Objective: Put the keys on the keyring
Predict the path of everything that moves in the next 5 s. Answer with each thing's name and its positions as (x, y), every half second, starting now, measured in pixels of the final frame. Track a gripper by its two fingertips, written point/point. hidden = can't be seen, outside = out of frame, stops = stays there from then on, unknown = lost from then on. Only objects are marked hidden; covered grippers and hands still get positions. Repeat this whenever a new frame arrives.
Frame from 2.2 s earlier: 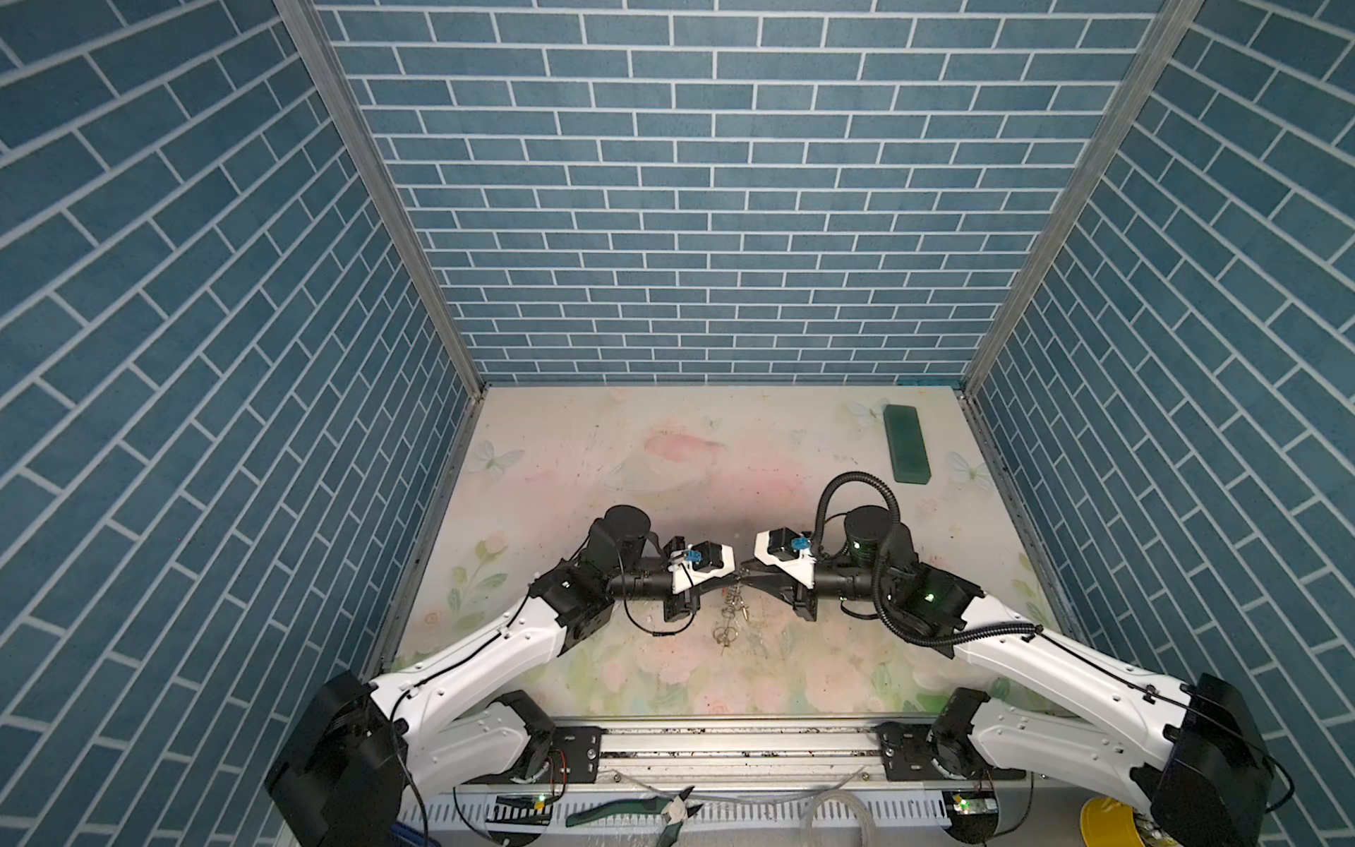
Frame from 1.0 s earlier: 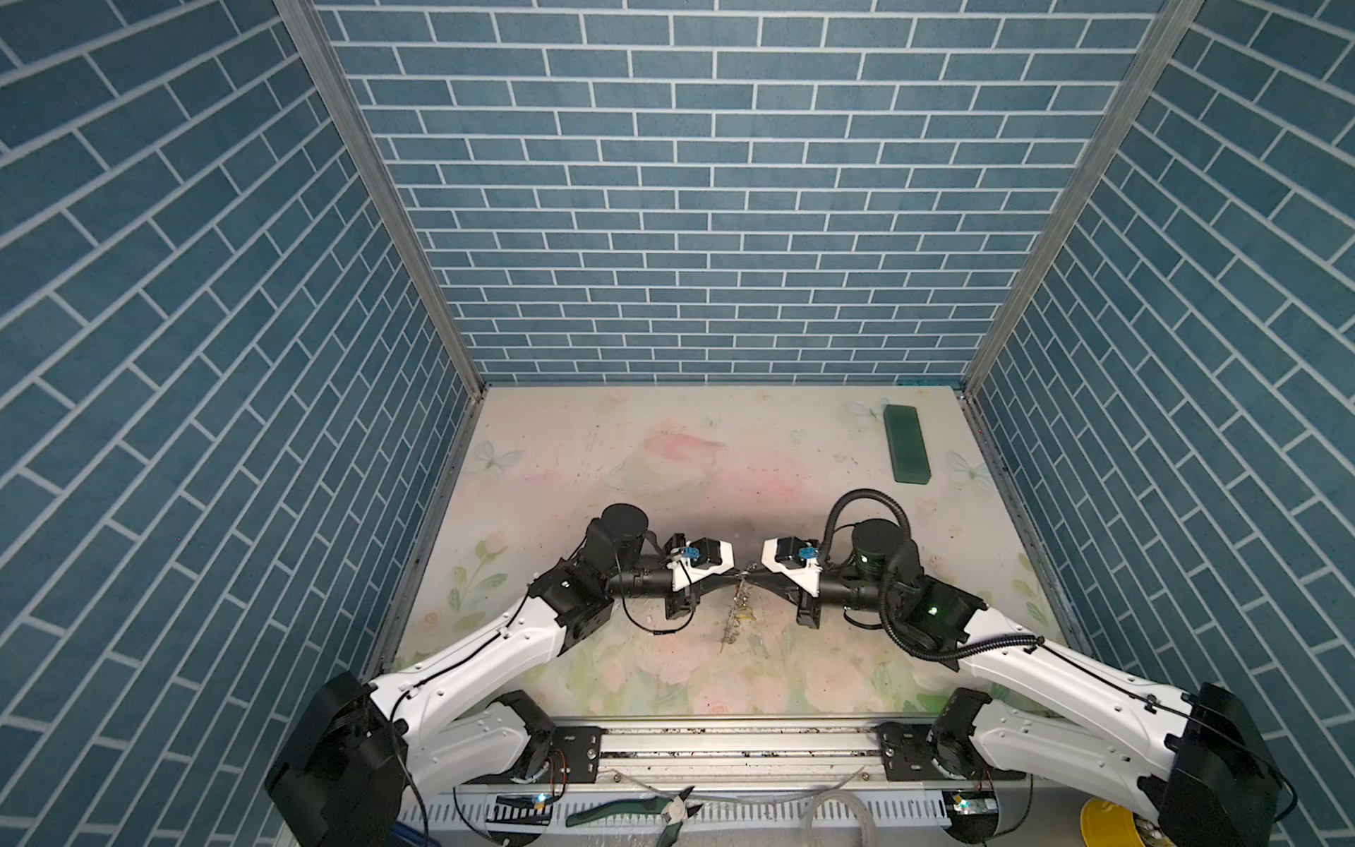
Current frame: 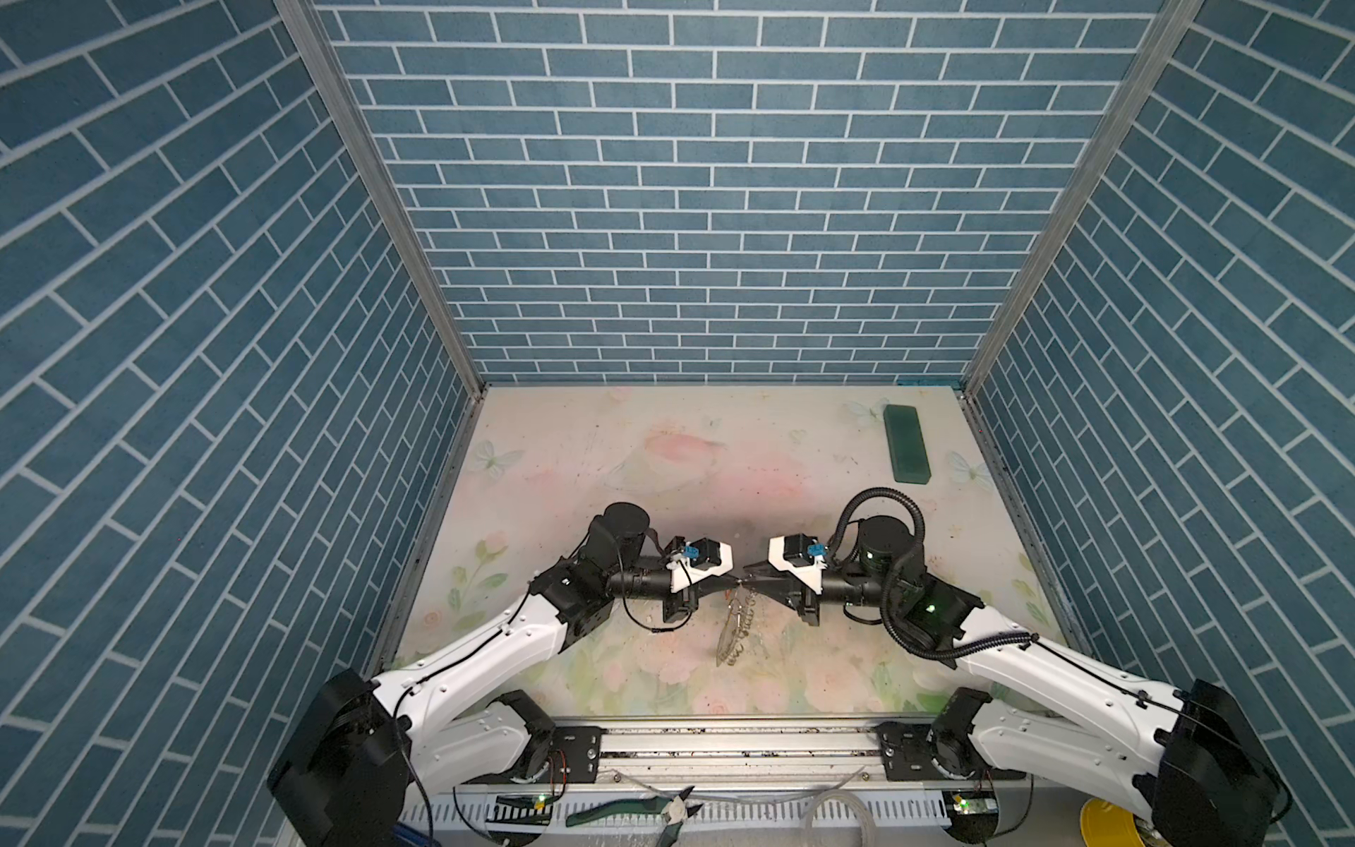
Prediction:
grey metal keyring plate: (735, 620) (733, 610) (733, 608) (752, 597) (754, 589) (743, 555) (747, 567) (749, 570) (748, 565) (734, 549) (697, 561)
red key: (741, 595) (743, 593) (741, 593) (743, 574) (747, 559) hidden hidden hidden hidden hidden hidden
yellow key: (741, 616) (737, 618) (737, 616) (760, 582) (758, 582) (745, 567) hidden hidden hidden hidden hidden
robot's left gripper: (737, 582)/(737, 583) (740, 589)/(740, 590) (740, 584)/(741, 589) (742, 582)/(742, 585) (736, 568)/(738, 580) (706, 548)/(715, 560) (710, 559)/(724, 579) (727, 567)/(737, 584) (732, 573)/(735, 578) (726, 526)/(726, 526) (692, 540)/(692, 540)
robot's right gripper: (743, 583)/(744, 571) (743, 596)/(744, 585) (745, 583)/(745, 583) (751, 559)/(751, 559) (754, 538)/(754, 538) (758, 523)/(758, 523) (757, 526)/(757, 526) (758, 529)/(758, 529) (757, 529)/(757, 529) (781, 528)/(797, 514) (831, 513)/(854, 503)

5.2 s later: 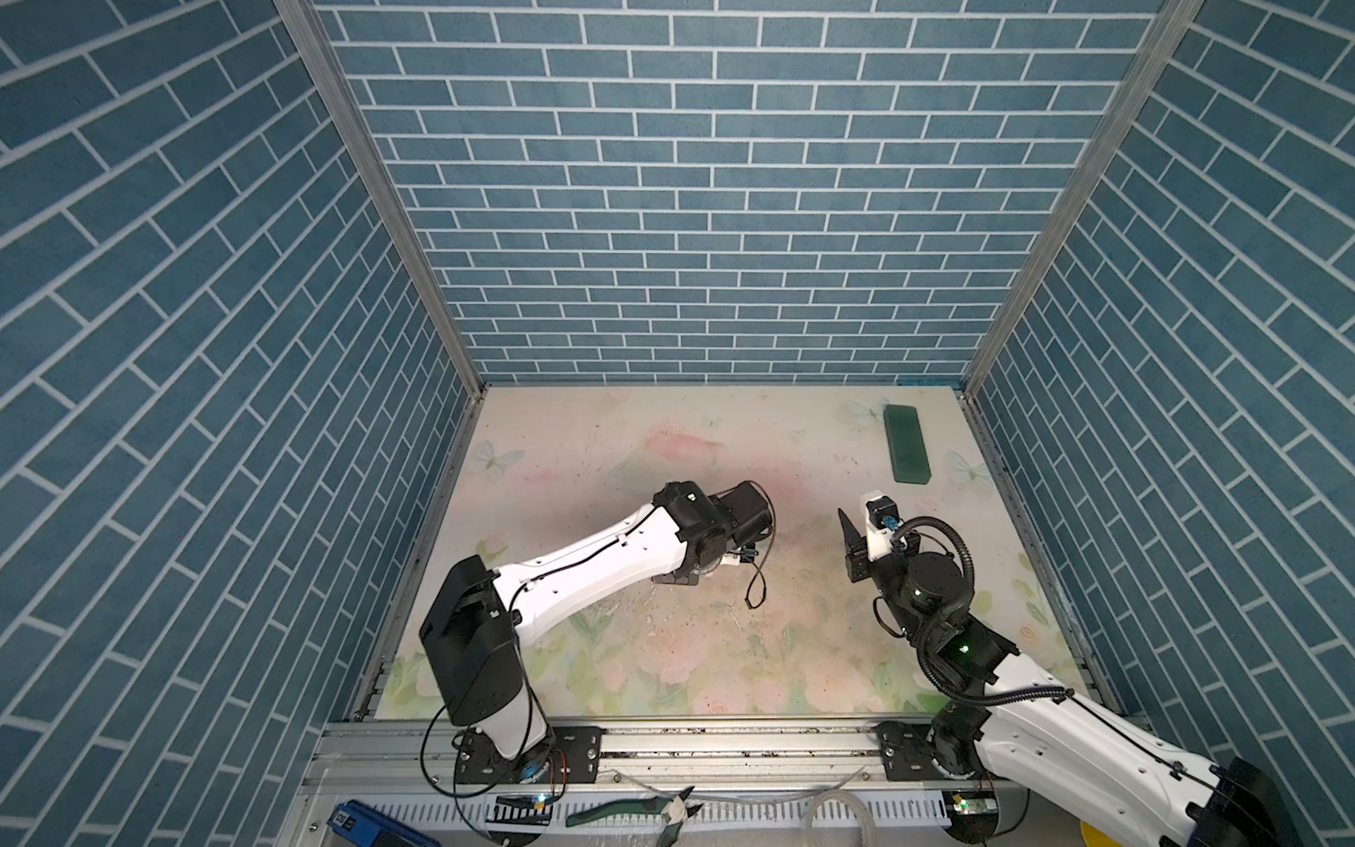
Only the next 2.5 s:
grey metal keyring plate: (682, 565) (629, 504) (642, 496) (655, 488) (666, 486) (668, 487)
robot's left gripper: (663, 544)/(663, 544) (649, 507)/(649, 507) (723, 433)/(723, 434) (680, 472)/(679, 476) (652, 453)/(666, 489) (548, 469)/(602, 484)
robot's right gripper: (841, 510)/(864, 502) (845, 510)/(870, 502) (850, 509)/(877, 502) (850, 512)/(878, 505) (852, 514)/(882, 507) (886, 498)/(926, 497)

